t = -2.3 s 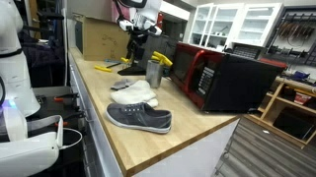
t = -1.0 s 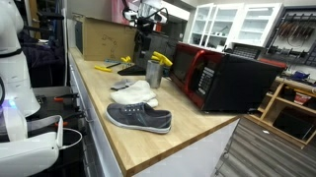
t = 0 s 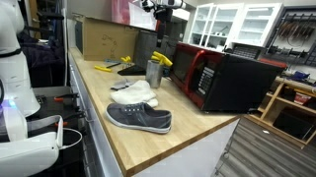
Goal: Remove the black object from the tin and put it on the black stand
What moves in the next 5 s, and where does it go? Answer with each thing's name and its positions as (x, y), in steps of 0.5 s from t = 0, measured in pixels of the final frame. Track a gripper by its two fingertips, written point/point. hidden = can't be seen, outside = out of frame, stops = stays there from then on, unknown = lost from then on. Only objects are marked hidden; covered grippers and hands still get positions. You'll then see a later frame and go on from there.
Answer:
black hex key with yellow T-handle: (160, 67) (160, 67) (160, 67) (160, 67) (160, 67) (159, 67) (159, 67) (160, 63) (161, 57) (162, 50) (163, 35)
gripper: (159, 47)/(159, 44) (162, 49)/(165, 47) (159, 53)/(162, 51) (161, 56)/(165, 55) (163, 58)/(165, 57) (161, 58)/(165, 57) (159, 61)/(162, 60) (161, 58)/(162, 58) (163, 53)/(164, 53) (164, 38)/(165, 38) (166, 22)/(166, 22)

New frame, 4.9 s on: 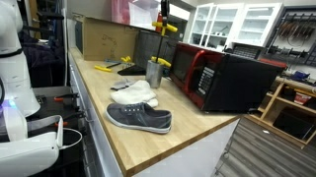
black hex key with yellow T-handle: (162, 38) (164, 27) (165, 24) (159, 21) (156, 20) (153, 25) (148, 32) (142, 37) (139, 41) (137, 43) (137, 46)
gripper: (165, 26)/(166, 26) (168, 12)/(168, 13) (169, 10)/(169, 11) (162, 8)/(161, 8) (160, 7)/(159, 7) (156, 15)/(156, 15) (150, 20)/(150, 21) (144, 26)/(144, 27) (141, 30)/(142, 31) (138, 33)/(139, 34) (138, 36)/(139, 37)

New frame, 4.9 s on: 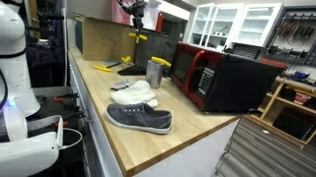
gripper: (138, 36)/(139, 36) (138, 37)/(139, 38) (139, 39)/(140, 39) stops

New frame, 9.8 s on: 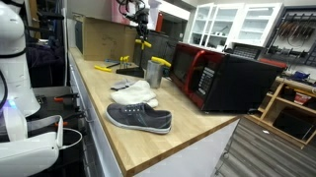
gripper: (143, 43)/(145, 43) (144, 43)/(146, 44) (143, 43)/(145, 43) (143, 43)/(145, 43) (143, 44)/(145, 44) (142, 45)/(144, 46) (143, 40)/(148, 42) (151, 38)/(154, 38) (152, 42)/(152, 39) (148, 45)/(148, 45) (148, 48)/(148, 48)

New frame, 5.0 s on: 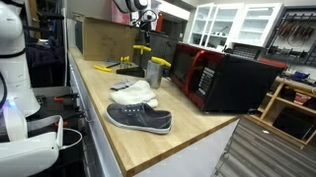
gripper: (148, 48)/(148, 48) (146, 48)/(146, 48) (148, 48)/(148, 48) (149, 48)/(149, 48) (147, 48)/(147, 48) (146, 46)/(146, 46) (146, 36)/(146, 36) (130, 37)/(130, 37) (122, 40)/(122, 40) (125, 45)/(125, 45) (137, 49)/(137, 49)

